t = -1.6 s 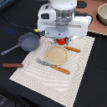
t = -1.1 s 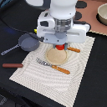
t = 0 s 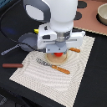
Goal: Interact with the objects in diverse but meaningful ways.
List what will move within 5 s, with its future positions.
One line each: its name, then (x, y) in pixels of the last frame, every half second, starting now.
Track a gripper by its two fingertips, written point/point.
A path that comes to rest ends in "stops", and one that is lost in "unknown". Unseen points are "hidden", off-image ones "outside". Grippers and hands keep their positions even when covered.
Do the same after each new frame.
gripper: (55, 52)/(63, 52) (55, 47)/(71, 45) (58, 34)/(76, 32) (58, 17)/(74, 13) (50, 8)/(65, 5) (42, 10)/(56, 7) (38, 14)/(49, 9) (37, 18)/(44, 11) (37, 21)/(41, 13) (39, 23)/(41, 15) (40, 26)/(42, 18)

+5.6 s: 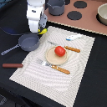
yellow toy banana: (41, 31) (41, 31) (41, 31) (41, 31) (42, 25) (43, 19) (43, 15) (43, 11) (44, 9) (43, 9) (42, 13)
gripper: (38, 31)/(40, 22) (37, 34)/(39, 25) (37, 34)/(38, 26) (38, 32)/(38, 30) (40, 26)/(40, 25) (39, 15)/(39, 14) (39, 14)/(39, 12) (40, 12)/(41, 11) (40, 10)/(40, 9) (39, 10)/(39, 9) (37, 14)/(38, 12)

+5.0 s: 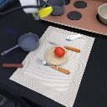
yellow toy banana: (42, 13) (41, 28) (41, 43) (39, 58) (39, 67) (38, 71) (38, 75) (37, 76) stops
gripper: (37, 14)/(38, 12) (35, 29)/(36, 26) (34, 45)/(35, 42) (32, 59)/(33, 56) (31, 69)/(32, 66) (32, 73)/(33, 70) (31, 74)/(32, 71) (29, 80)/(34, 66) (30, 82)/(37, 64) (27, 76)/(35, 59) (22, 66)/(30, 51)

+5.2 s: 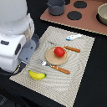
gripper: (20, 62)/(27, 47) (20, 53)/(25, 39) (27, 48)/(30, 35) (30, 46)/(31, 33) (30, 46)/(31, 33) (29, 47)/(30, 35) (29, 47)/(30, 35) (30, 49)/(31, 37) (30, 53)/(31, 42) (29, 55)/(31, 44) (29, 55)/(31, 46)

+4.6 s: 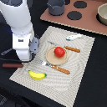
gray frying pan: (27, 43) (27, 43) (28, 44) (28, 44) (31, 39) (36, 32) (43, 25) (51, 18) (58, 13) (63, 12) (66, 9)
gripper: (29, 55)/(31, 44) (29, 54)/(30, 47) (29, 52)/(29, 52) (29, 52)/(29, 52) (31, 48)/(31, 48) (35, 40)/(35, 40) (44, 32)/(44, 32) (54, 23)/(54, 23) (59, 19)/(59, 19) (64, 18)/(64, 18) (69, 14)/(69, 14)

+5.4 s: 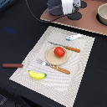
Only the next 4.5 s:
gray frying pan: (69, 6) (72, 7) (75, 9) (74, 11) (73, 13) (72, 13) (73, 13) (74, 13) stops
gripper: (70, 11)/(70, 11) (72, 12)/(72, 12) (74, 13)/(74, 13) (74, 16)/(74, 16) (72, 18)/(72, 18) (73, 18)/(73, 18) (73, 18)/(73, 18) (75, 16)/(75, 15) (75, 16)/(79, 10) (80, 5)/outside

